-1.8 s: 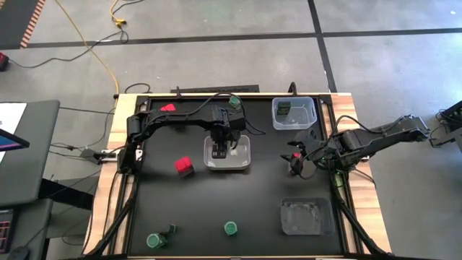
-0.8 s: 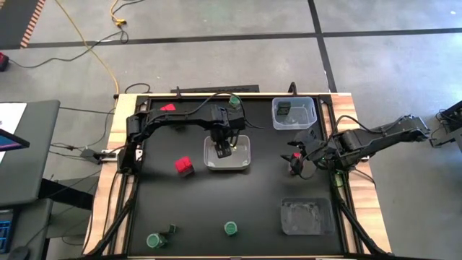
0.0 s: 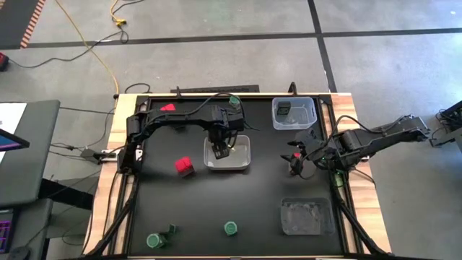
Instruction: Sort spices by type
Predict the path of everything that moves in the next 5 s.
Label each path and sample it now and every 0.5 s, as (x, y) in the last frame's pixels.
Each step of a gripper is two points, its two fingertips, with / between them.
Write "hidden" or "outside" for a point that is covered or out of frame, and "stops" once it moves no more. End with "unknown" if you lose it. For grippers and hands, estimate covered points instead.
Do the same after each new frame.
robot's left gripper: (216, 141)/(219, 148) (219, 140)/(221, 148) (222, 139)/(224, 147) (222, 139)/(224, 147) (222, 138)/(224, 149) (222, 138)/(224, 149) (221, 138)/(224, 149) (222, 138)/(223, 149) (226, 137)/(224, 148) (227, 137)/(224, 148) (230, 136)/(229, 148)

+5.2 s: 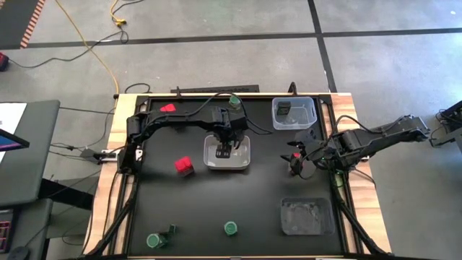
robot's left gripper: (230, 136)/(229, 148) (230, 137)/(228, 148) (230, 138)/(228, 147) (227, 138)/(225, 147) (220, 137)/(220, 146) stops

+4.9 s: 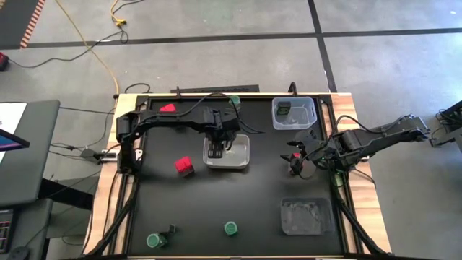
robot's left gripper: (221, 137)/(220, 146) (221, 136)/(221, 146) (222, 136)/(221, 146) (221, 136)/(221, 146) (223, 134)/(222, 147) (225, 132)/(224, 145) (243, 119)/(240, 134) (264, 103)/(258, 117) (260, 96)/(262, 111) (256, 127)/(257, 142) (223, 132)/(224, 146)
robot's right gripper: (280, 157)/(287, 144) (280, 157)/(287, 144) (280, 157)/(287, 144) (280, 157)/(287, 144) (280, 157)/(287, 144) (280, 157)/(287, 144) (280, 157)/(287, 144) (280, 157)/(287, 144) (280, 157)/(287, 144) (269, 151)/(278, 140) (264, 134)/(275, 127)

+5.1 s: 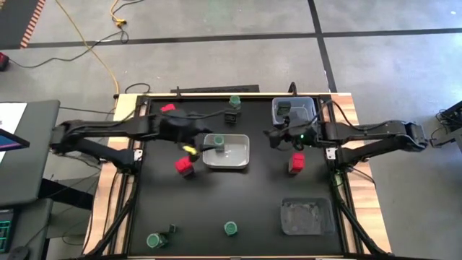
red-capped spice jar: (296, 163) (296, 163) (296, 163) (296, 163) (296, 163) (295, 162) (295, 168) (299, 185) (307, 207) stops
robot's left gripper: (214, 133)/(215, 147) (188, 133)/(189, 148) (186, 137)/(186, 151) stops
robot's right gripper: (262, 131)/(273, 126) (260, 118)/(273, 113) (284, 147)/(300, 144) (289, 158)/(305, 159) (290, 162)/(305, 164) (293, 163)/(304, 162) (289, 164)/(297, 159) (312, 200)/(315, 188) (322, 216)/(321, 202) (319, 216)/(318, 203) (319, 215)/(317, 201)

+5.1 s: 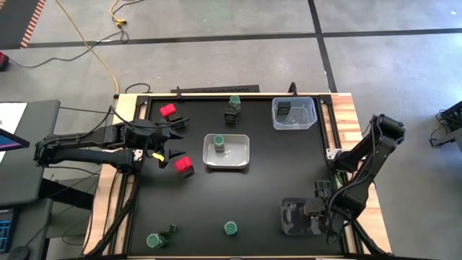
robot's left gripper: (184, 138)/(185, 152) (184, 138)/(185, 152) (184, 138)/(185, 152) (184, 138)/(185, 152) (184, 138)/(185, 152) (184, 138)/(185, 152) (184, 138)/(185, 152) (184, 138)/(186, 152) (184, 136)/(186, 149) (183, 133)/(187, 145) (182, 127)/(186, 139)
robot's right gripper: (318, 216)/(317, 202) (320, 217)/(318, 203) (319, 217)/(318, 202) (318, 216)/(317, 201) (318, 215)/(317, 200) (318, 217)/(317, 198) (322, 218)/(320, 196) (302, 203)/(310, 184) (272, 171)/(286, 162) (264, 152)/(280, 149) (275, 147)/(292, 144)

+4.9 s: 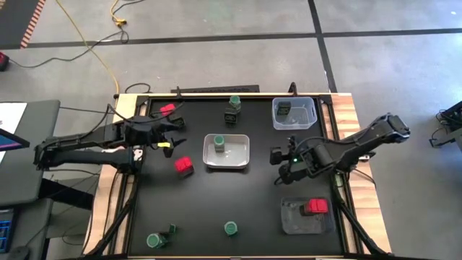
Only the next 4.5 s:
robot's left gripper: (181, 127)/(187, 138) (185, 126)/(190, 138) (201, 117)/(208, 130) (208, 112)/(217, 123) (208, 113)/(217, 123) (201, 102)/(210, 112) (188, 103)/(196, 114) (184, 98)/(192, 109) (184, 98)/(192, 109) (184, 106)/(190, 117)
robot's right gripper: (271, 147)/(288, 145) (286, 148)/(304, 144) (287, 156)/(300, 148) (298, 149)/(309, 138) (301, 144)/(312, 133) (299, 139)/(312, 129) (300, 130)/(314, 123) (292, 125)/(307, 118) (255, 113)/(266, 99) (242, 103)/(252, 90)

